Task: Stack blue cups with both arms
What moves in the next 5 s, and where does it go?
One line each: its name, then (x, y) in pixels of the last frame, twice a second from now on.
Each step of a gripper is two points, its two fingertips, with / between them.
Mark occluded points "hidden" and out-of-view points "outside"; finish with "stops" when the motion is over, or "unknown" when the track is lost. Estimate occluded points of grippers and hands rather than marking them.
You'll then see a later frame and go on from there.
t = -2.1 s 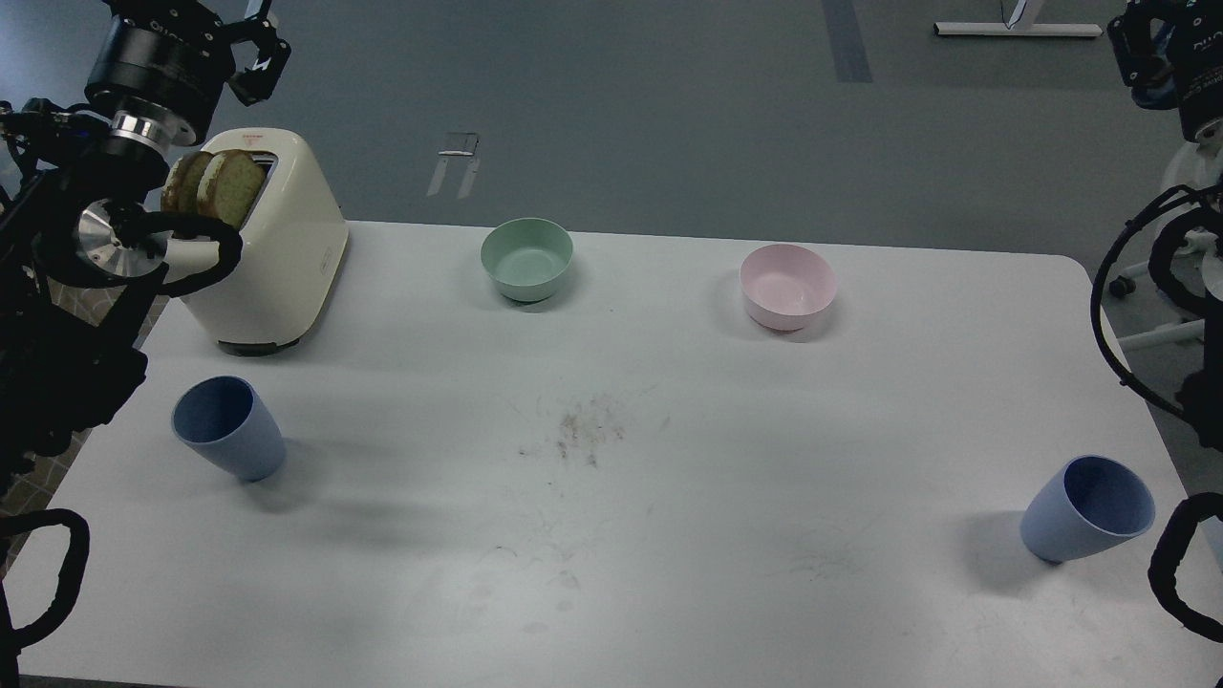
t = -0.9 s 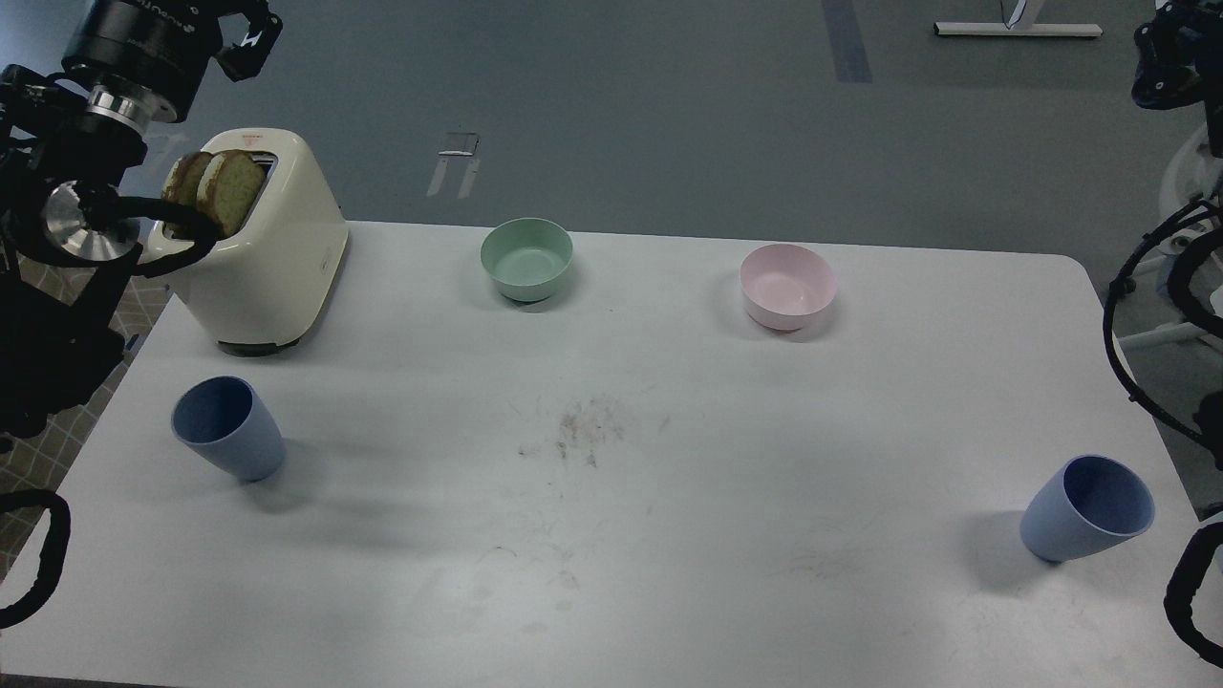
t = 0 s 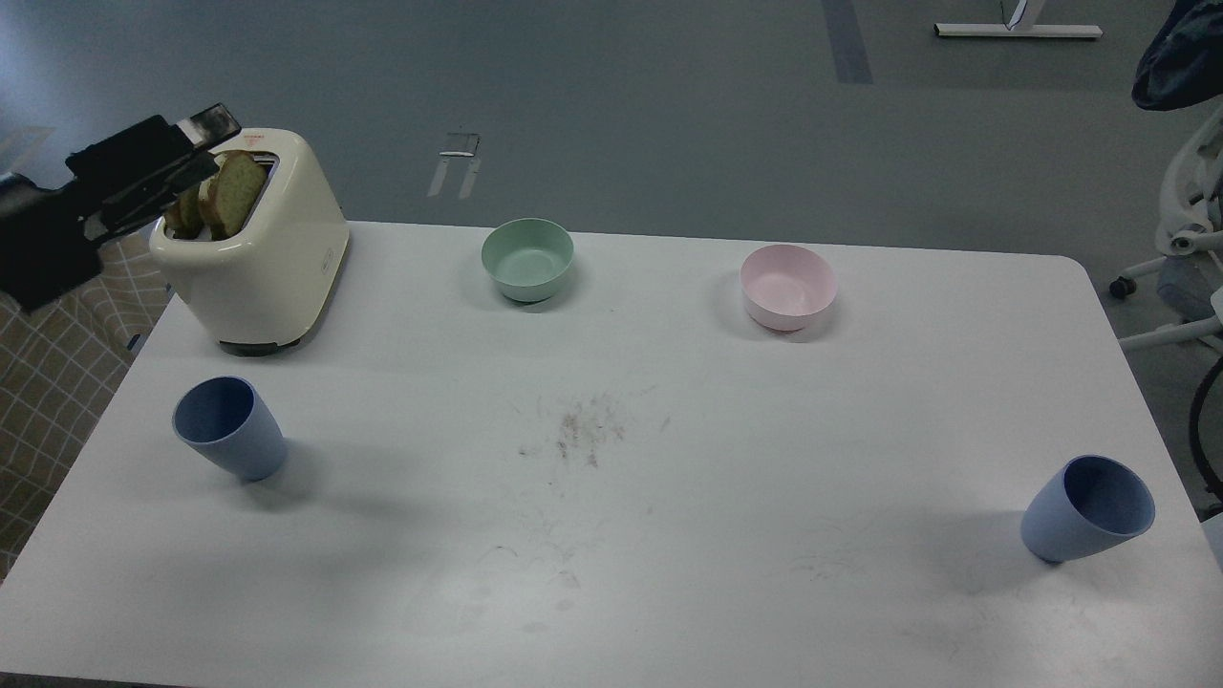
blue cup: (229, 428) (229, 428) (229, 428) (228, 431) (225, 438) (231, 419) (272, 353) (525, 305) (601, 364) (608, 369) (609, 371)
robot's left gripper: (228, 117)/(214, 159) (251, 310)/(202, 307) (209, 382)/(160, 377) (207, 393)/(168, 391) (199, 410)/(186, 409) (186, 416)/(186, 416) (219, 325)/(219, 325) (521, 268)/(521, 268) (597, 335)/(597, 335) (612, 340)/(612, 340) (621, 347)/(599, 320)

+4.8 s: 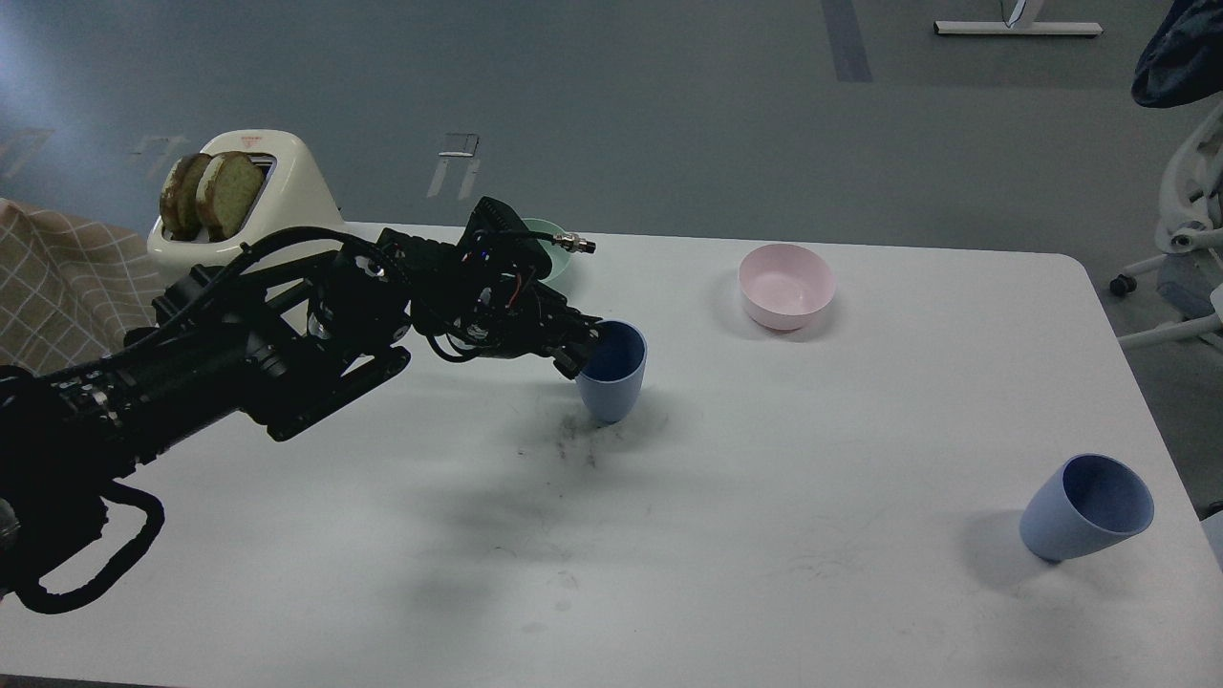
blue cup: (1085, 508) (1085, 508) (1085, 508) (1085, 508) (1085, 508) (1085, 508) (1085, 508) (1085, 508) (1081, 508) (1068, 498) (1060, 279)
robot's left gripper: (606, 339)/(604, 336) (629, 342)/(596, 302) (582, 120)/(530, 121) outside outside outside outside outside outside outside outside
robot's right gripper: outside outside outside outside (1113, 284)/(1183, 294) (1104, 418)/(1184, 419) (1096, 466)/(1158, 467) (1098, 482)/(1147, 480) (1096, 486)/(1121, 485) (1111, 480)/(1111, 480) (1110, 330)/(1110, 330)

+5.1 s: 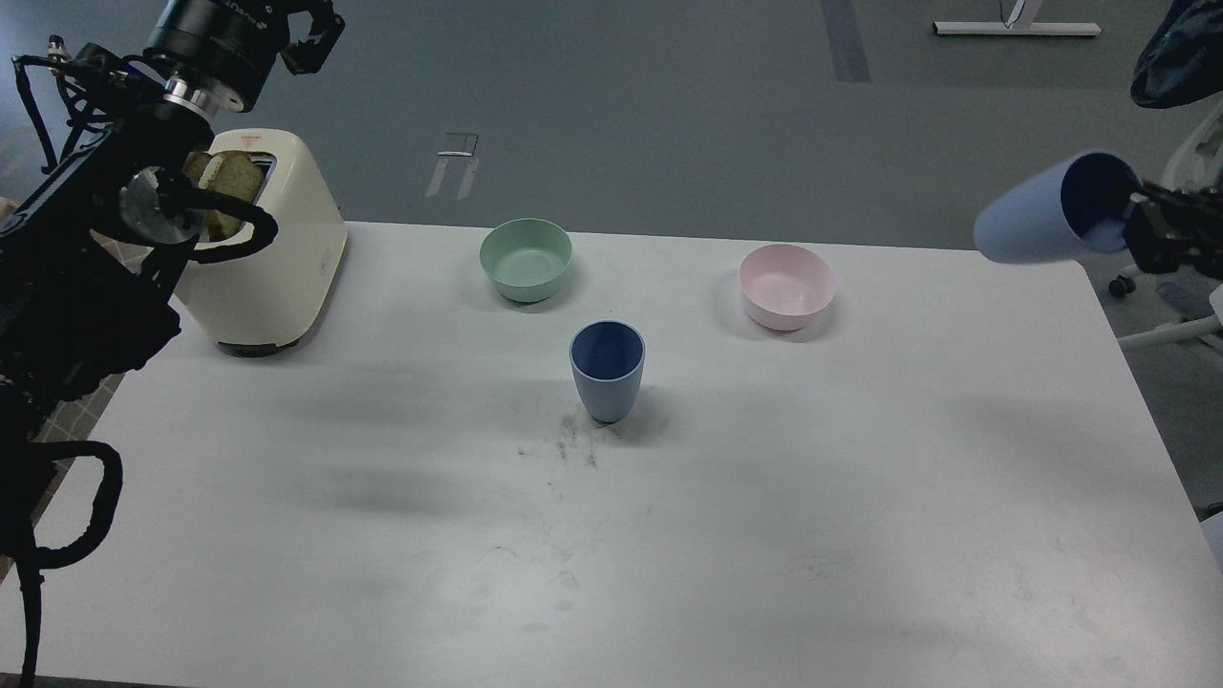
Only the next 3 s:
blue cup: (1059, 208) (831, 231) (617, 256) (622, 301) (620, 322) (614, 340) (608, 340)
robot's right gripper: (1110, 204)/(1110, 204) (750, 131)/(750, 131) (637, 220)/(637, 220) (637, 272)/(637, 272) (630, 294)/(639, 286) (615, 310)/(671, 261) outside

